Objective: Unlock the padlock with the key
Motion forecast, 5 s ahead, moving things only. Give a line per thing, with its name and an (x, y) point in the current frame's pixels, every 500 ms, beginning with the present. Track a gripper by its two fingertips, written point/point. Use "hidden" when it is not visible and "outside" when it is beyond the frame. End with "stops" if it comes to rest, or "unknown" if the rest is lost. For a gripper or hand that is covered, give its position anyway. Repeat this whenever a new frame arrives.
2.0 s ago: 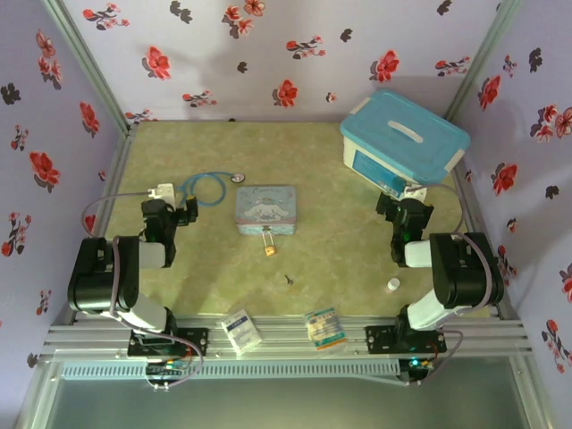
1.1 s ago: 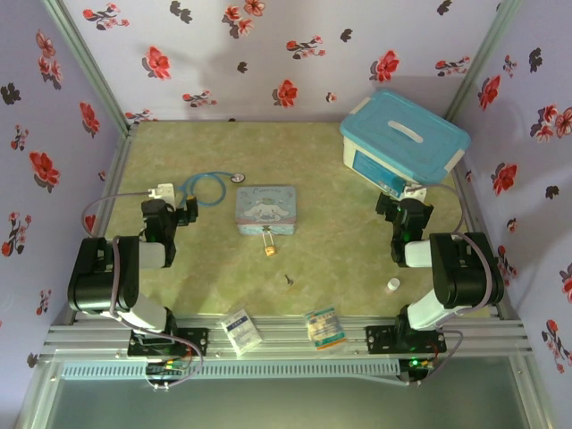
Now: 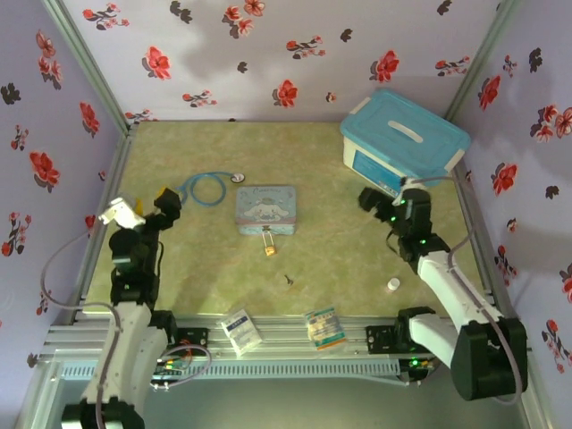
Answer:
small metal key: (289, 280) (289, 280) hidden hidden hidden (295, 266) (294, 260) (295, 260) (298, 260) (300, 261) (297, 253)
robot's left gripper: (140, 199)/(166, 186) (209, 228)/(227, 220) (227, 246)/(250, 240) (224, 250)/(247, 243) (236, 253)/(257, 246) (265, 258)/(281, 253) (279, 252)/(290, 248) (290, 250)/(293, 248) (292, 251)/(299, 248) (300, 252)/(300, 252) (303, 244)/(303, 244)
robot's right gripper: (367, 191)/(393, 202) (295, 262)/(318, 256) (281, 280)/(292, 276) (292, 281)/(300, 278) (296, 279)/(296, 279) (299, 259)/(300, 259) (299, 255)/(299, 255) (302, 259)/(303, 259) (304, 257)/(304, 257) (306, 259)/(307, 259) (312, 250)/(328, 249)

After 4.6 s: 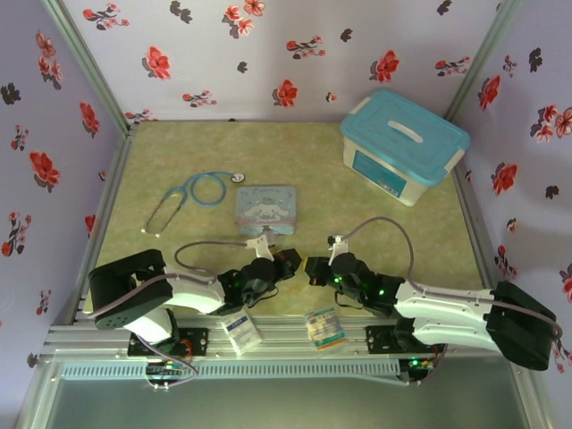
small metal key: (300, 261) (296, 251) (291, 243) (282, 246) (276, 245) (273, 243) (278, 244) (292, 248) (305, 250) (311, 250) (312, 251)
robot's left gripper: (300, 252)/(301, 252) (303, 243)/(303, 243) (291, 233)/(291, 233) (279, 232)/(279, 232) (276, 231)/(276, 231) (273, 232)/(274, 232) (264, 232)/(271, 234) (246, 244)/(272, 241) (250, 247)/(273, 244) (262, 245)/(278, 243) (265, 249)/(276, 248)
robot's right gripper: (307, 259)/(307, 259) (312, 251)/(326, 248) (297, 247)/(300, 241) (286, 237)/(283, 232) (278, 244)/(276, 240) (275, 244)/(274, 243) (276, 243)/(276, 243) (297, 243)/(298, 243) (307, 252)/(307, 252) (313, 252)/(314, 252) (315, 253)/(315, 253)

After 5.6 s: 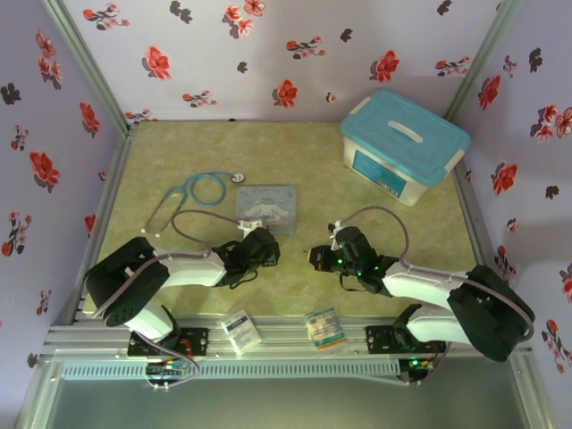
light blue cartoon tin box: (266, 210) (269, 209) (273, 207) stops
brass padlock: (269, 244) (276, 243) (284, 241) (285, 241) (286, 240) (285, 241) (286, 241) (289, 240) stops
small metal key: (308, 253) (305, 255) (313, 256) (316, 251) (324, 251) (331, 253) (332, 254) (322, 252) (311, 250) (306, 251) (305, 250)
robot's left gripper: (268, 248)/(276, 247) (276, 247)/(282, 245) (285, 241)/(289, 238) (282, 242)/(289, 238) (282, 244)/(295, 239) (284, 243)/(292, 241) (288, 244)/(291, 243) (294, 242)/(297, 240) (297, 240)/(299, 238) stops
robot's right gripper: (310, 254)/(310, 254) (307, 260)/(307, 260) (314, 258)/(315, 258) (317, 253)/(317, 253) (326, 253)/(327, 253) (336, 253)/(337, 254) (336, 261)/(337, 261) (316, 252)/(316, 252) (313, 251)/(313, 252) (310, 255)/(311, 256) (308, 251)/(308, 251)

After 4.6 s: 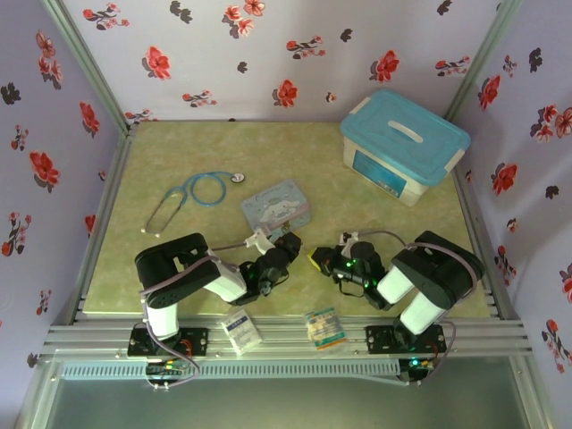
robot's right gripper: (310, 253)/(310, 254) (307, 251)/(308, 251) (305, 252)/(305, 253) (307, 252)/(307, 253) (306, 249)/(306, 249) (307, 245)/(307, 245) (307, 242)/(307, 243) (310, 241)/(311, 242) (306, 239)/(306, 240) (307, 237)/(307, 240) (312, 242)/(318, 250)

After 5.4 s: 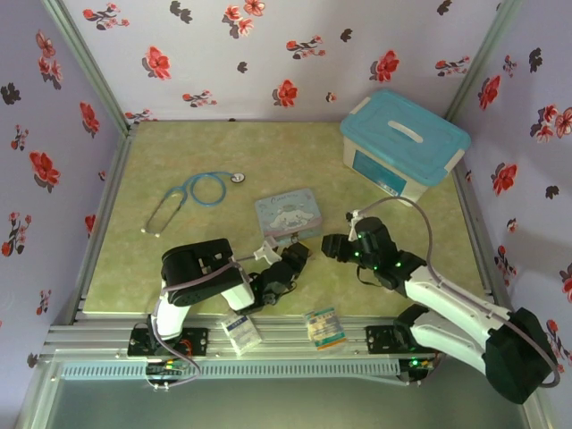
robot's right gripper: (324, 240)/(334, 241) (314, 264)/(323, 258) (308, 264)/(316, 258) (308, 266)/(316, 261) (307, 268)/(314, 263) (310, 265)/(312, 264) (308, 267)/(309, 266) (315, 260)/(319, 259) (306, 267)/(316, 261) (306, 269)/(315, 261) (305, 269)/(311, 261)

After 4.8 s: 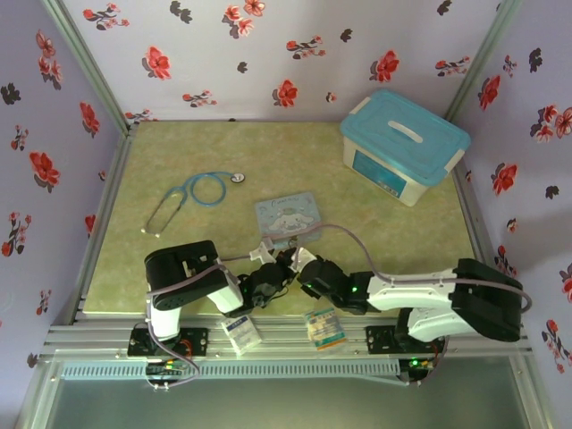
light blue cartoon tin box: (289, 222) (288, 221) (288, 220) (289, 220) (288, 221) (290, 217) (297, 214) stops
brass padlock: (296, 251) (295, 250) (297, 248) (299, 248) (299, 249) (302, 246) (305, 244) (306, 244) hidden hidden hidden
robot's left gripper: (303, 252)/(305, 250) (300, 251)/(302, 249) (303, 250)/(304, 248) (305, 251)/(306, 248) (296, 257)/(299, 252) (302, 251)/(308, 245) (309, 251)/(312, 249) (306, 250)/(309, 249) (297, 251)/(301, 251) (291, 254)/(297, 256) (288, 257)/(296, 261)
robot's right gripper: (304, 271)/(312, 262) (305, 264)/(308, 260) (305, 263)/(308, 261) (307, 264)/(308, 264) (308, 265)/(308, 265) (304, 266)/(305, 265) (305, 267)/(306, 266) (309, 265)/(323, 260) (336, 250)/(353, 250) (338, 238)/(356, 240) (348, 239)/(365, 242)

